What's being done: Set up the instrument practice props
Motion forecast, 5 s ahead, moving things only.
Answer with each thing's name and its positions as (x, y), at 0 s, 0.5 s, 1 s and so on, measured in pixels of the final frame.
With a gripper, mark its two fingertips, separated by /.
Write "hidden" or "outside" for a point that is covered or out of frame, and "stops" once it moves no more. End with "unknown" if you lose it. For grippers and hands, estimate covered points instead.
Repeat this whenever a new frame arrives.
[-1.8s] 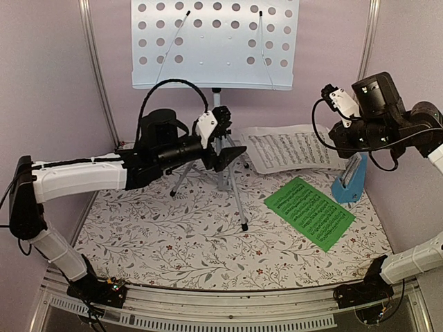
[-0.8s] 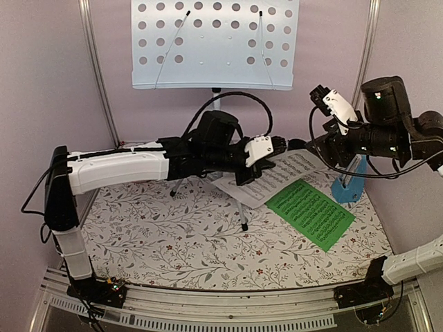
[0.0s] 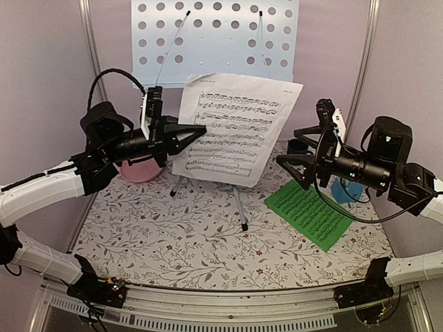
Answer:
white sheet music: (233, 128) (229, 125) (228, 122) (248, 57) (248, 34) (240, 27) (234, 27) (228, 27) (208, 25) (195, 29) (189, 26)
robot's left gripper: (205, 127)/(205, 127) (197, 121)/(197, 121) (198, 118)/(198, 119) (153, 70)/(162, 77) (159, 29)/(177, 34) (176, 33)/(185, 36) (180, 36)/(180, 36) (177, 34)/(178, 34) (184, 33)/(184, 33) (187, 33)/(187, 33) (187, 33)/(188, 33)
robot's right gripper: (276, 159)/(294, 134) (268, 154)/(274, 130) (256, 129)/(256, 129) (288, 41)/(289, 41) (276, 31)/(276, 31) (271, 12)/(271, 12) (268, 17)/(268, 17) (260, 14)/(260, 14) (238, 12)/(239, 12) (223, 16)/(223, 16) (217, 14)/(218, 14)

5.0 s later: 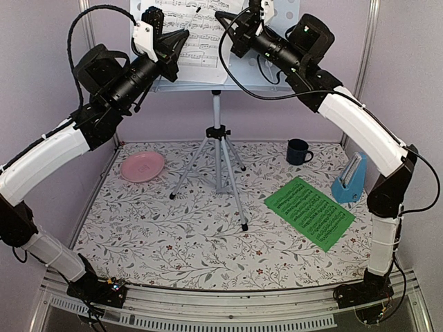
white sheet music: (188, 26) (183, 28) (175, 29) (172, 29) stops
robot's left gripper: (187, 33)/(188, 33) (187, 33)/(187, 33) (187, 33)/(187, 33) (181, 31)/(197, 40) (169, 23)/(198, 39) (137, 45)/(167, 60) (188, 144)/(204, 169) (221, 179)/(230, 203) (228, 178)/(238, 201) (221, 176)/(231, 200) (219, 175)/(230, 199)
robot's right gripper: (216, 14)/(217, 14) (206, 19)/(207, 18) (201, 22)/(205, 18) (199, 22)/(207, 16) (195, 27)/(210, 16) (200, 39)/(223, 19) (237, 108)/(256, 90) (273, 183)/(297, 183) (281, 206)/(302, 206) (257, 194)/(276, 194) (259, 199)/(274, 198)

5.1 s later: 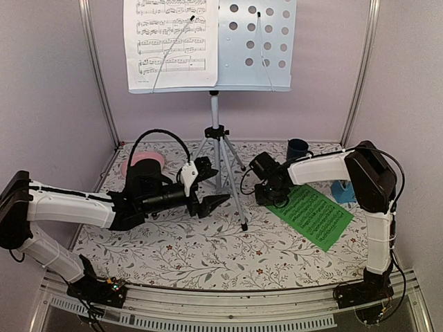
green sheet music: (309, 212) (308, 210) (307, 214) (297, 226) (280, 235) (256, 234) (253, 232) stops
robot's left gripper: (218, 173)/(229, 197) (218, 173)/(229, 197) (220, 175)/(230, 200) (245, 202)/(247, 232) (242, 241)/(242, 241) (226, 261)/(226, 261) (224, 259)/(224, 259) (224, 258)/(224, 258) (224, 257)/(224, 257) (222, 252)/(222, 254) (221, 252)/(221, 254)
robot's right gripper: (262, 199)/(272, 198) (266, 201)/(266, 201) (268, 197)/(269, 197) (265, 219)/(265, 219) (267, 223)/(273, 216) (281, 206)/(294, 210) (280, 201)/(293, 202) (275, 188)/(284, 188) (271, 193)/(273, 193) (275, 175)/(276, 174) (273, 190)/(281, 187)

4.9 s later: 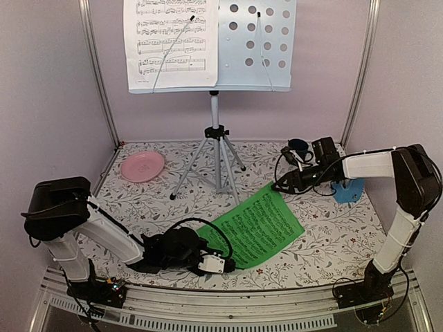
green sheet music: (252, 230) (252, 230) (253, 212) (253, 187) (252, 188) (250, 188) (247, 189) (244, 189) (240, 189) (234, 188) (233, 170)
robot's left gripper: (221, 252)/(221, 254) (222, 252)/(221, 255) (221, 233)/(222, 250) (214, 207)/(220, 232) (206, 181)/(212, 202) (216, 178)/(222, 198) (210, 171)/(214, 193) (216, 176)/(219, 195) (199, 162)/(202, 185) (207, 182)/(207, 187) (212, 176)/(212, 176)
robot's right gripper: (273, 187)/(280, 184) (271, 197)/(273, 195) (274, 177)/(274, 177) (268, 157)/(268, 157) (261, 161)/(261, 161) (255, 157)/(255, 157) (250, 162)/(250, 162) (242, 167)/(242, 167) (239, 166)/(239, 165) (239, 160)/(239, 160) (241, 144)/(247, 123)

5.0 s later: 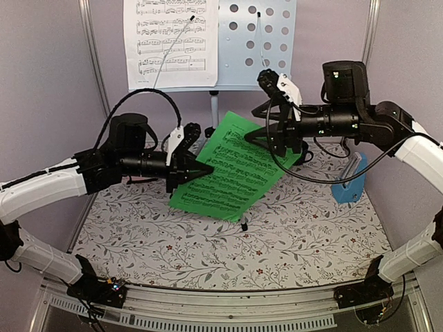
green sheet music: (233, 168) (230, 79) (196, 41) (192, 31) (194, 25) (199, 20) (223, 20) (247, 25) (254, 32) (257, 33) (257, 35)
robot's left gripper: (213, 170)/(213, 170) (202, 87)/(202, 87) (168, 39)/(168, 39) (158, 22)/(158, 22) (170, 21)/(170, 21) (173, 18)/(173, 18) (200, 14)/(200, 14) (224, 16)/(224, 16) (230, 26)/(230, 26) (233, 26)/(233, 26) (235, 29)/(238, 31)
robot's right gripper: (245, 137)/(254, 113) (274, 75)/(296, 65) (273, 50)/(294, 48) (261, 41)/(279, 40) (258, 40)/(265, 40) (260, 41)/(260, 41) (260, 41)/(261, 41) (258, 42)/(259, 42) (259, 43)/(259, 43) (258, 43)/(258, 43) (253, 46)/(261, 43)

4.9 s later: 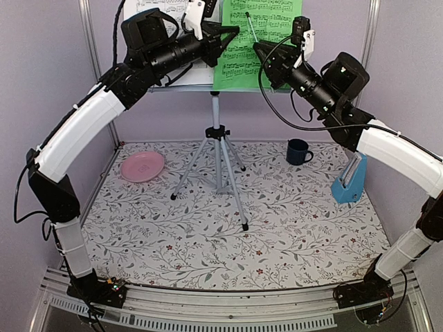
blue metronome: (350, 181) (350, 181) (350, 181) (350, 181) (350, 181) (350, 181) (350, 181) (350, 181) (350, 181) (350, 181) (330, 181)
robot's left gripper: (235, 29)/(237, 31) (225, 27)/(242, 37) (203, 23)/(223, 35) (182, 50)/(208, 68) (165, 115)/(187, 133) (184, 143)/(201, 157) (188, 143)/(203, 155) (186, 146)/(200, 158) stops
robot's right gripper: (255, 45)/(260, 43) (251, 48)/(263, 43) (269, 48)/(287, 42) (272, 74)/(292, 65) (264, 132)/(282, 121) (330, 132)/(353, 142) (352, 127)/(374, 144) (353, 148)/(372, 165) (350, 156)/(366, 172) (350, 161)/(362, 173) (330, 161)/(346, 169)

